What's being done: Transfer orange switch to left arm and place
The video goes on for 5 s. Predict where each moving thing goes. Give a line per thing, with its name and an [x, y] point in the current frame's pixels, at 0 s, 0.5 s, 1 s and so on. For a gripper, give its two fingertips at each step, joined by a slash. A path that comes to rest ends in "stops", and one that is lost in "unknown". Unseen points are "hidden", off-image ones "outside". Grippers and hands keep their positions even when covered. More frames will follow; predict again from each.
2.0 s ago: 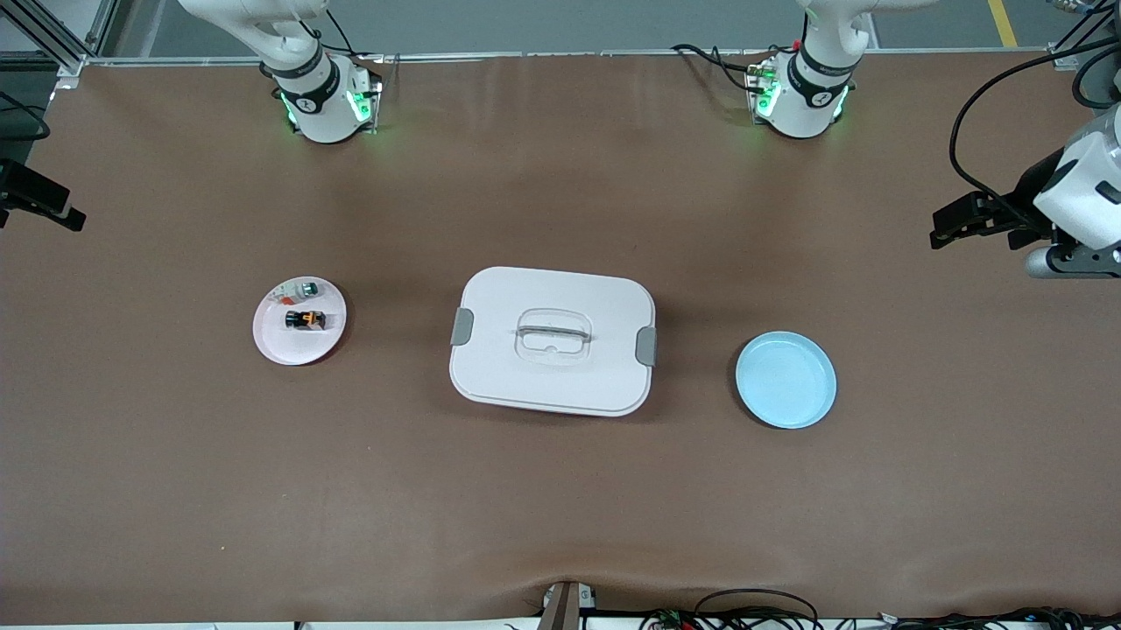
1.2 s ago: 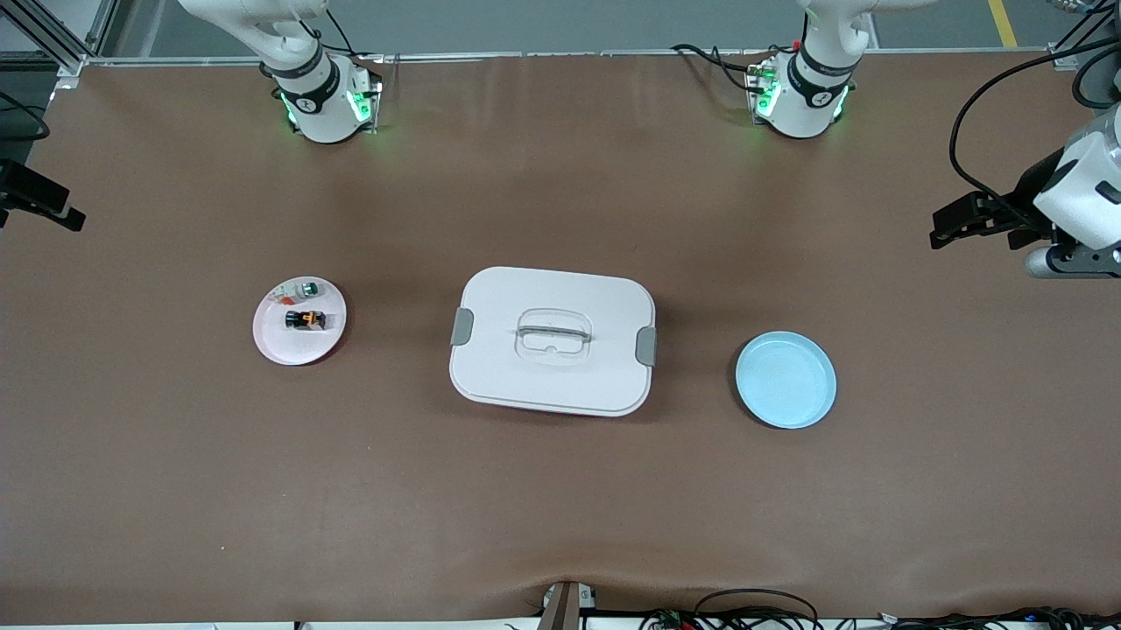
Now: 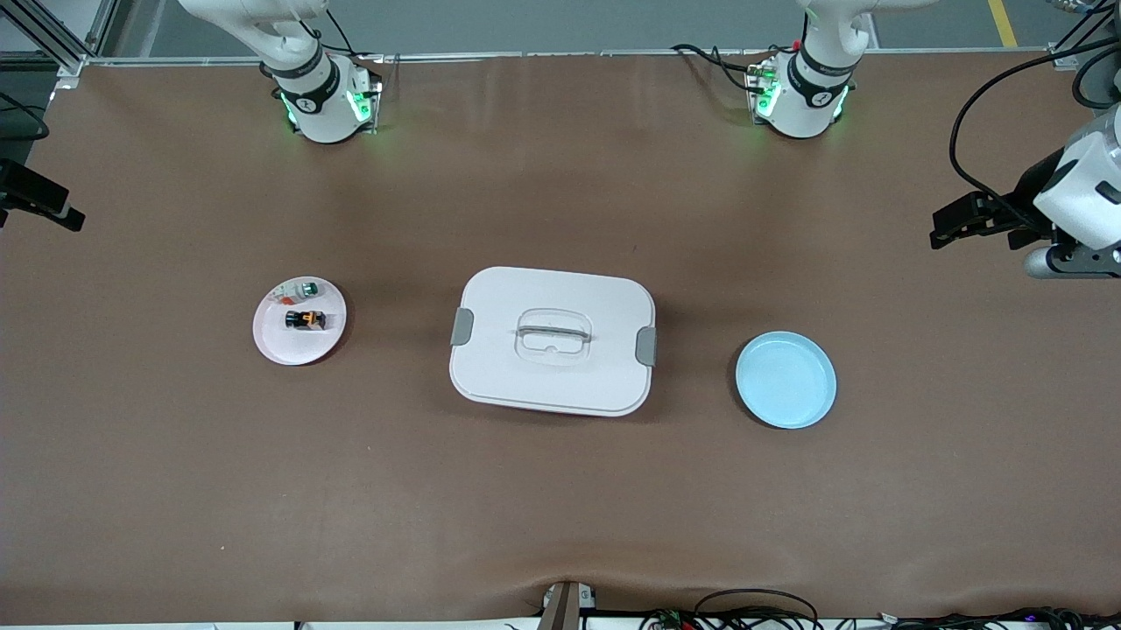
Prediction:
robot's right gripper: [7, 221]/[79, 224] [1, 220]/[73, 224] outside/[69, 224] outside/[69, 224] outside/[69, 223] [27, 255]/[93, 261] [68, 310]/[130, 315] [118, 339]/[175, 344] [197, 345]/[248, 352] [246, 337]/[293, 341] [256, 329]/[302, 333]

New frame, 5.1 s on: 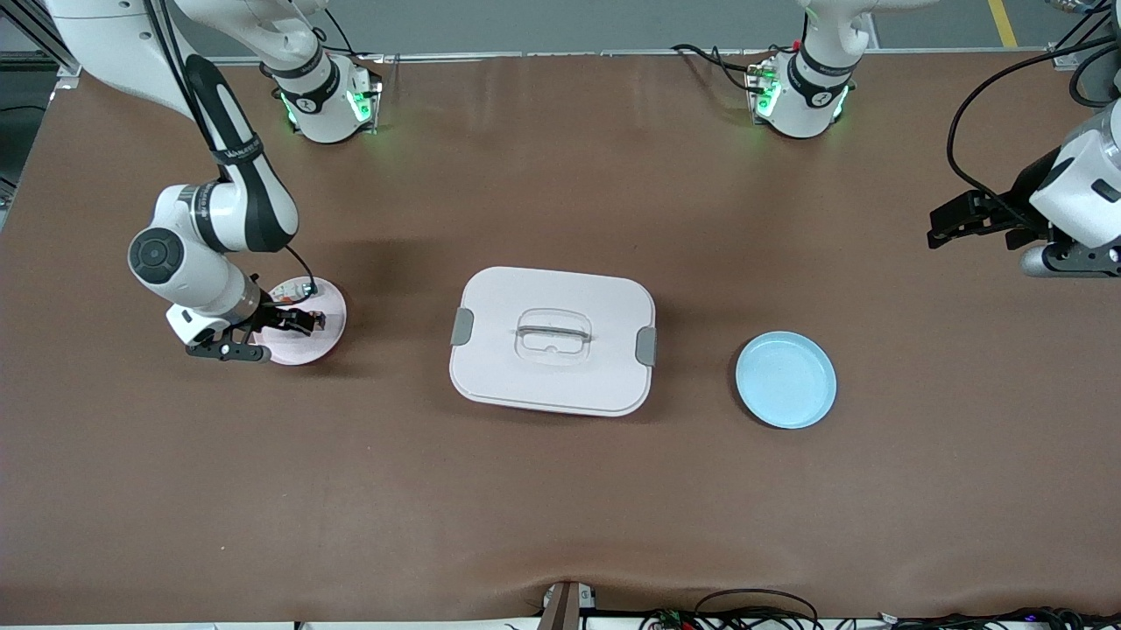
orange and black switch: [306, 320] [306, 320] [306, 320] [306, 320] [307, 320] [311, 323] [330, 337] [377, 342] [426, 331] [462, 312] [482, 297]
robot's left gripper: [932, 242]/[1004, 243] [932, 242]/[1004, 243] [932, 242]/[1004, 243] [932, 242]/[1004, 243] [932, 242]/[1004, 243] [901, 235]/[962, 242] [832, 224]/[867, 238] [740, 219]/[768, 234] [637, 226]/[668, 238] [557, 235]/[593, 249] [527, 253]/[565, 267]
robot's right gripper: [258, 328]/[304, 331] [272, 320]/[316, 323] [279, 320]/[322, 323] [281, 319]/[325, 321] [289, 319]/[322, 322] [278, 318]/[312, 323] [312, 322]/[341, 340] [370, 320]/[392, 348] [424, 305]/[443, 338] [461, 277]/[474, 316] [491, 259]/[501, 301]

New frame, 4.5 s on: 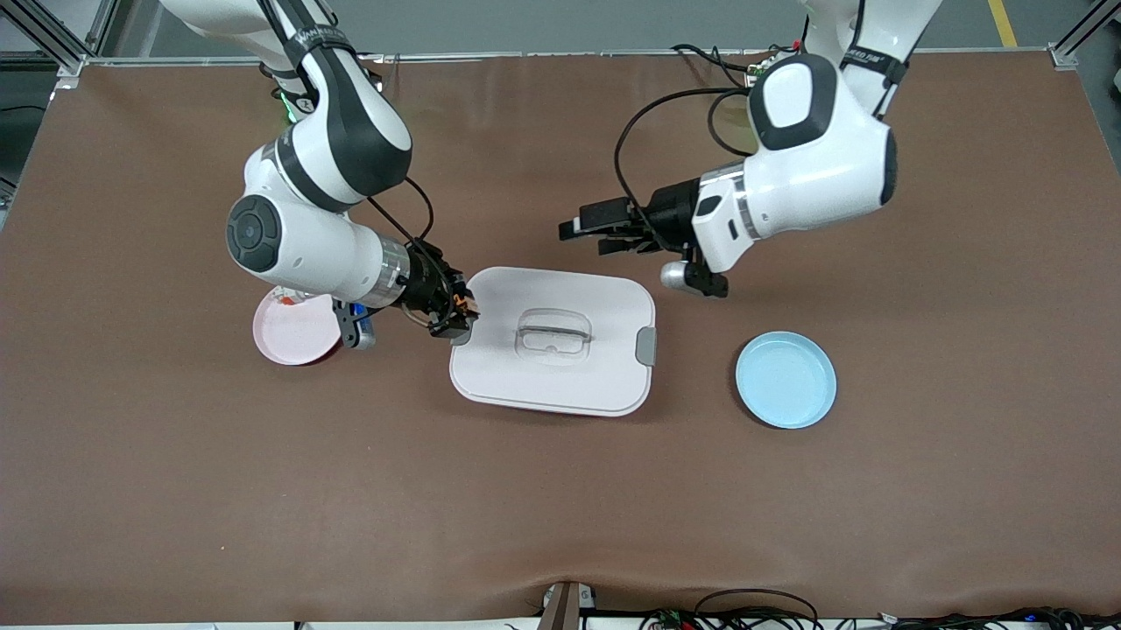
orange and black switch: [461, 313] [480, 299] [500, 284] [513, 276] [522, 273] [528, 279] [532, 285] [533, 281] [590, 258] [657, 231] [751, 236]
robot's left gripper: [561, 234]/[597, 247] [529, 251]/[566, 265] [513, 264]/[550, 276] [505, 267]/[540, 277] [498, 267]/[534, 278] [503, 277]/[519, 282] [507, 282]/[522, 286] [507, 277]/[523, 282] [571, 250]/[588, 260] [638, 222]/[659, 235] [739, 231]/[765, 237]
robot's right gripper: [459, 280]/[473, 317] [488, 260]/[499, 302] [501, 255]/[509, 299] [513, 247]/[522, 291] [521, 243]/[529, 287] [527, 248]/[535, 293] [530, 248]/[539, 303] [506, 253]/[519, 311] [402, 251]/[429, 305] [274, 254]/[310, 297] [184, 271]/[237, 293]

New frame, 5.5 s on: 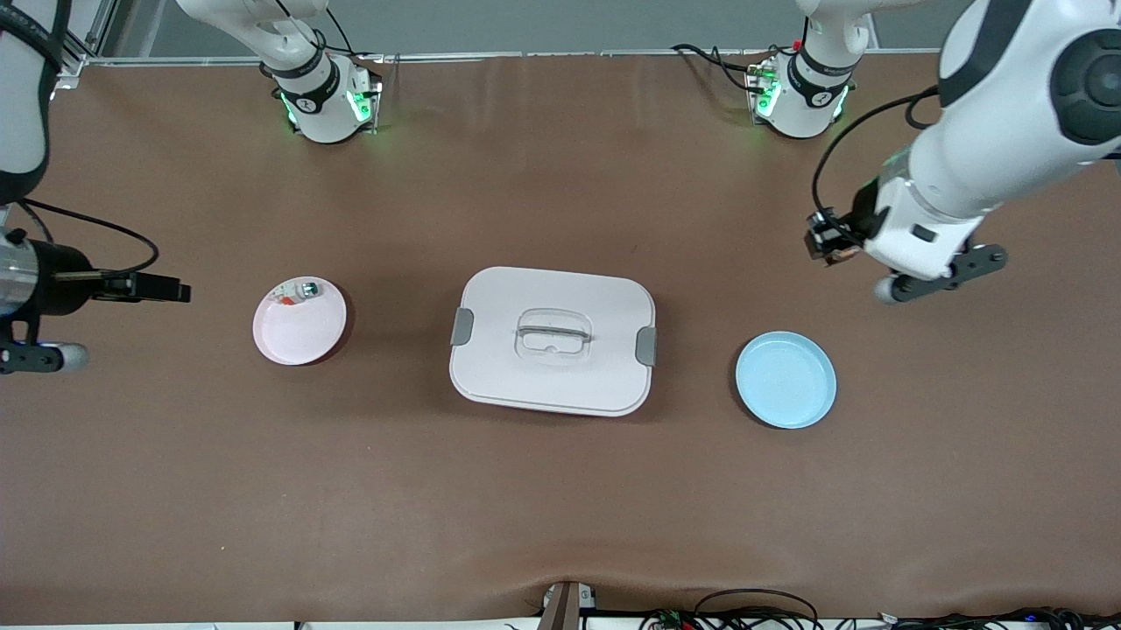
orange and black switch: [832, 248] [845, 291] [818, 326] [806, 355] [794, 370] [789, 375] stops
robot's left gripper: [814, 253]/[840, 244] [846, 298]/[858, 275] [824, 347]/[826, 324] [810, 374]/[811, 352] [799, 385]/[798, 365] [789, 386]/[789, 367] [791, 388]/[790, 369] [792, 393]/[791, 371] [798, 412]/[796, 366] [792, 416]/[790, 369] [788, 407]/[808, 369]
robot's right gripper: [124, 292]/[186, 293] [95, 306]/[163, 302] [94, 307]/[163, 303] [83, 305]/[153, 305] [55, 300]/[126, 302] [3, 284]/[77, 291] [12, 286]/[83, 291] outside/[66, 281] [25, 267]/[98, 267] [30, 259]/[102, 258] [32, 254]/[105, 252]

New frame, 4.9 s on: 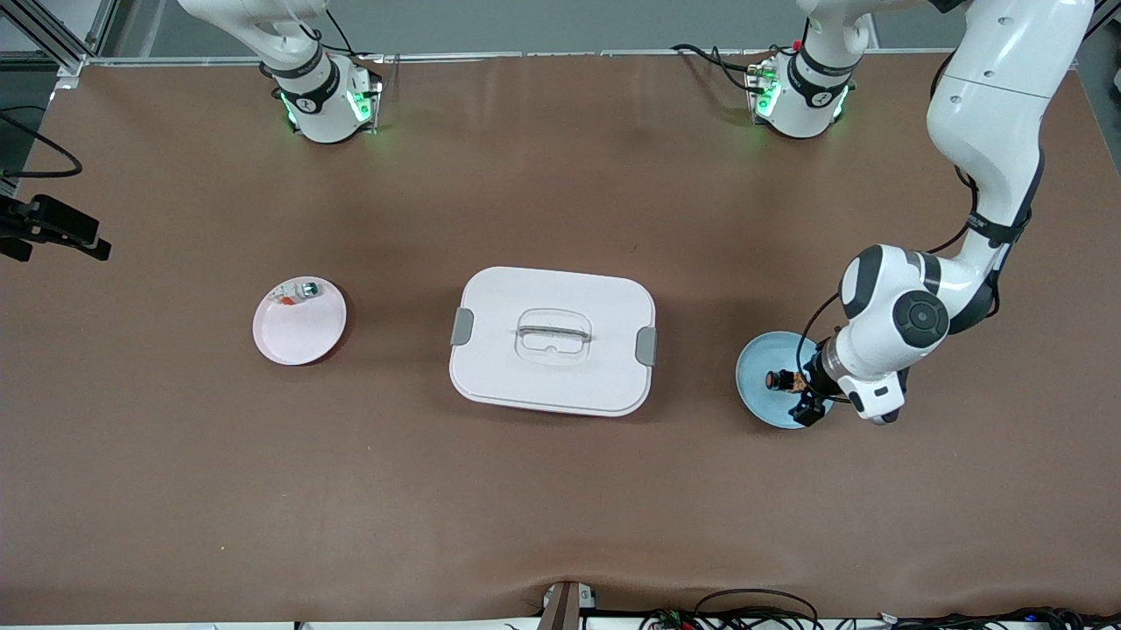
robot's left gripper: [794, 413]/[806, 371] [775, 391]/[814, 373] [778, 381]/[824, 384] [795, 387]/[844, 389] [844, 375]/[898, 375] [871, 350]/[930, 349] [898, 313]/[963, 311] [921, 288]/[992, 287] [916, 303]/[987, 303] [940, 312]/[1013, 311] [940, 296]/[1014, 294]
robot's right gripper: [33, 254]/[106, 253] [26, 252]/[99, 251] [31, 246]/[102, 250] [41, 245]/[112, 249] stops

